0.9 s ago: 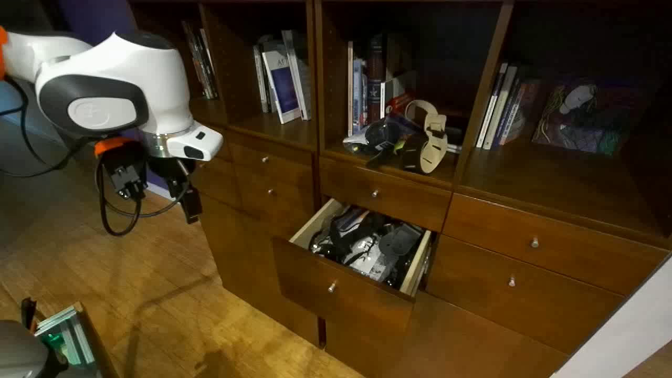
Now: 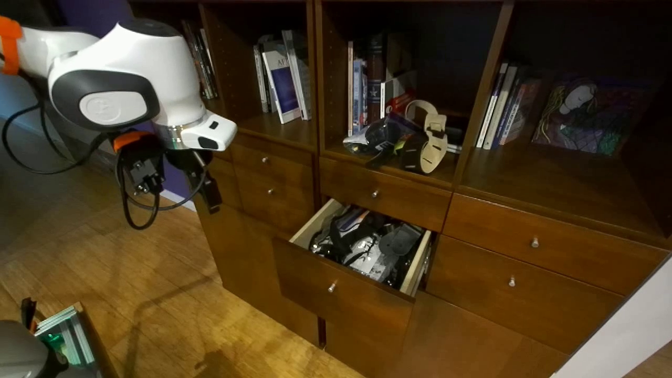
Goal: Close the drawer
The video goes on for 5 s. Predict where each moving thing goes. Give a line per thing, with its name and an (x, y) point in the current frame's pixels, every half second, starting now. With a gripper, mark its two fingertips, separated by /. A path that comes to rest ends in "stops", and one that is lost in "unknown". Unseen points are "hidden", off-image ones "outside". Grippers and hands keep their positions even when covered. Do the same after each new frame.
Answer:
wooden drawer with metal knob: (355, 267) (355, 267) (355, 267) (355, 267) (355, 267) (355, 267) (355, 267) (355, 266) (358, 260) (365, 251) (374, 236)
gripper: (215, 212)/(199, 189) (265, 208)/(249, 188) (297, 223)/(279, 205) (300, 222)/(281, 205) (316, 243)/(296, 227) (329, 276)/(302, 261) (336, 286)/(304, 274) (338, 283)/(308, 268) (341, 275)/(312, 260) (354, 256)/(325, 244) (364, 235)/(338, 225)

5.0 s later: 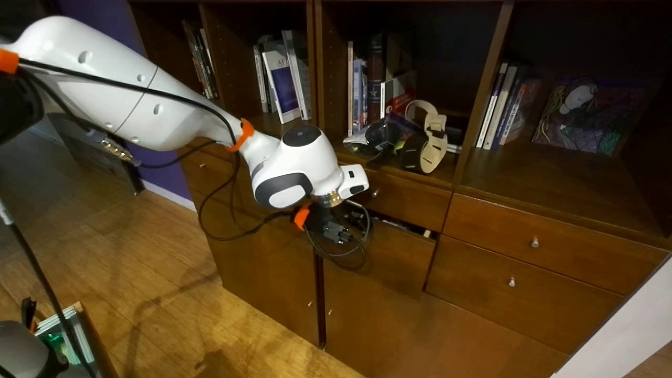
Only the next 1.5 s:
gripper: (364, 235)/(338, 225) (371, 242)/(345, 232) (367, 277)/(338, 265) (297, 269)/(271, 249)

